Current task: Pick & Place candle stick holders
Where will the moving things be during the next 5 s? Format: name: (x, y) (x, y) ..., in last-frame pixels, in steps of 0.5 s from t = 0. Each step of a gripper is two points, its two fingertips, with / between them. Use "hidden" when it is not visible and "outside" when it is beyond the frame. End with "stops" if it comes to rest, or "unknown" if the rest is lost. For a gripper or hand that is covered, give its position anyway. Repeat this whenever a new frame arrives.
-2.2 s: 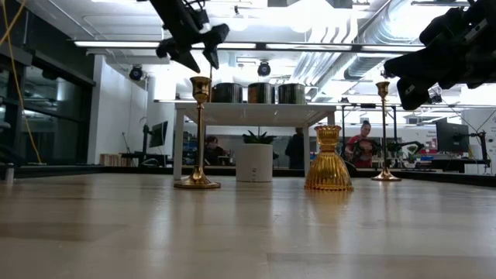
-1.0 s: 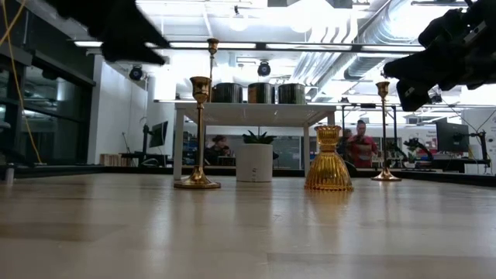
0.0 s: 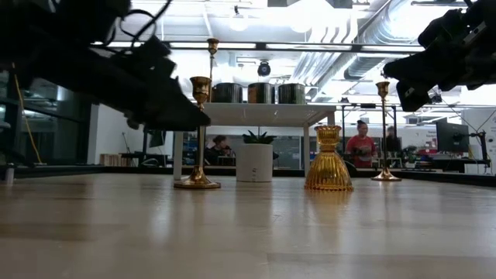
short brass candlestick holder: (198, 133) (198, 133) (210, 113) (230, 80) (250, 47) (254, 50) (256, 69) (255, 77) stops
robot's left gripper: (197, 123)/(209, 117) (209, 124)/(222, 119) (212, 127)/(216, 125) (224, 116)/(225, 115) (267, 23)/(268, 22) (252, 45)/(253, 44) (261, 65)/(262, 65) (256, 76)/(257, 76) (251, 79)/(252, 79) (253, 85)/(254, 85) (252, 88)/(255, 88)

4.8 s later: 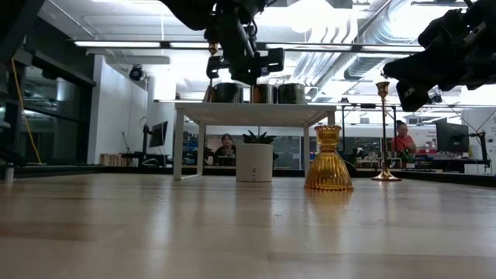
robot's left gripper: (254, 86)/(255, 86) (250, 87)/(257, 87) (254, 89)/(265, 88) (252, 88)/(263, 87) (244, 94)/(254, 95) (238, 85)/(249, 85) (224, 73)/(228, 62) (173, 71)/(172, 57) (149, 62)/(145, 47) (137, 62)/(132, 50) (134, 66)/(129, 53)

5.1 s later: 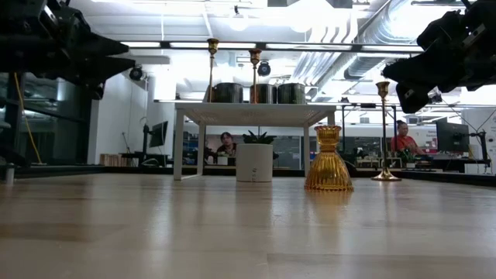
robot's left gripper: (134, 63)/(128, 50) (129, 64)/(122, 51) (123, 69)/(112, 58) stops
robot's right gripper: (384, 73)/(384, 73) (384, 73)/(384, 73) (384, 73)/(384, 73) (384, 73)/(384, 73) (384, 73)/(384, 73) (384, 73)/(384, 73) (375, 108)/(375, 109) (384, 124)/(387, 125) (381, 127)/(399, 129) (369, 120)/(386, 121) (368, 118)/(379, 120)

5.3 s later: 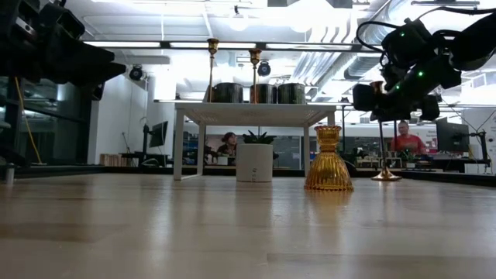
tall brass candlestick holder: (382, 131) (377, 131) (367, 115) (347, 93) (327, 72) (305, 60) (297, 63) stops
robot's right gripper: (370, 119)/(376, 120) (373, 119)/(374, 119) (361, 105)/(362, 105) (350, 74)/(350, 74) (331, 47)/(332, 48) (297, 50)/(297, 50) (288, 55)/(289, 55) (288, 56)/(288, 57) stops

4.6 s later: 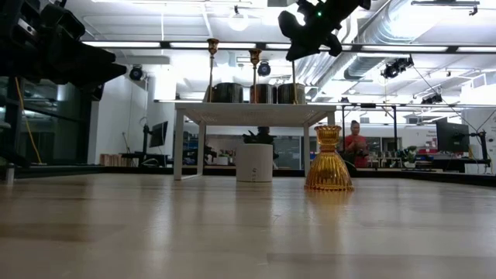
robot's right gripper: (287, 59)/(288, 60) (288, 60)/(289, 60) (287, 60)/(288, 60) (286, 59)/(289, 60) (284, 58)/(291, 61) (283, 58)/(292, 61) (280, 55)/(293, 61) (284, 50)/(299, 58) (303, 45)/(316, 55) (340, 42)/(353, 54) (364, 33)/(375, 49)

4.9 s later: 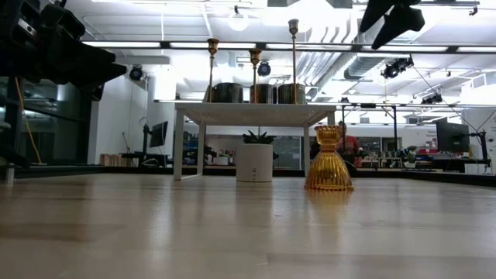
robot's right gripper: (360, 34)/(371, 49) (394, 50)/(412, 67) (471, 60)/outside outside outside outside outside outside outside outside outside

